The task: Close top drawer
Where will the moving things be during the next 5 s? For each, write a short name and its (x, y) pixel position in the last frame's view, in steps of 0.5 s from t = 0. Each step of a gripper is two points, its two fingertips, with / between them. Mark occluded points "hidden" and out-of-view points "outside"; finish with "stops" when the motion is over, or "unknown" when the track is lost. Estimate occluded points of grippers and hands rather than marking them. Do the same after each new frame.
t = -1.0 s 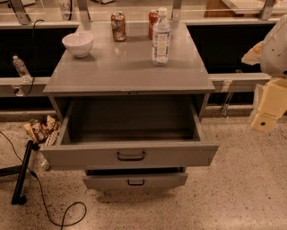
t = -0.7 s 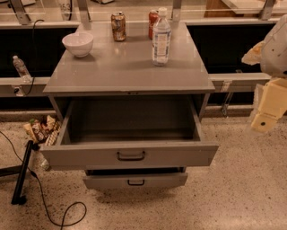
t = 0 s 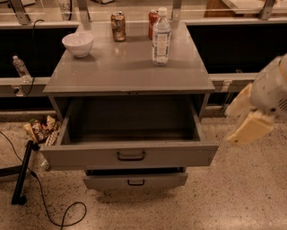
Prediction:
gray drawer with black handle: (130, 134) (130, 134) (130, 134) (130, 134) (130, 134) (130, 134) (130, 134) (130, 134) (130, 134) (130, 128) (130, 123)
robot gripper with yellow fingers: (226, 113)/(227, 141) (211, 149)/(211, 156) (192, 168)/(193, 176) (186, 169)/(187, 176) (180, 170)/(180, 176) (175, 170)/(174, 175) (172, 170)/(171, 175) (169, 166)/(169, 170) (167, 161)/(166, 165) (164, 154)/(163, 158) (160, 150)/(160, 154)

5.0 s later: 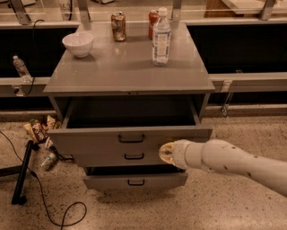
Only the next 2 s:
gray drawer with black handle: (130, 123) (131, 115) (131, 112) stops
robot gripper with yellow fingers: (160, 150)/(160, 154) (155, 144)/(155, 148) (157, 141)/(157, 145) (162, 139)/(162, 143) (167, 137)/(167, 141)

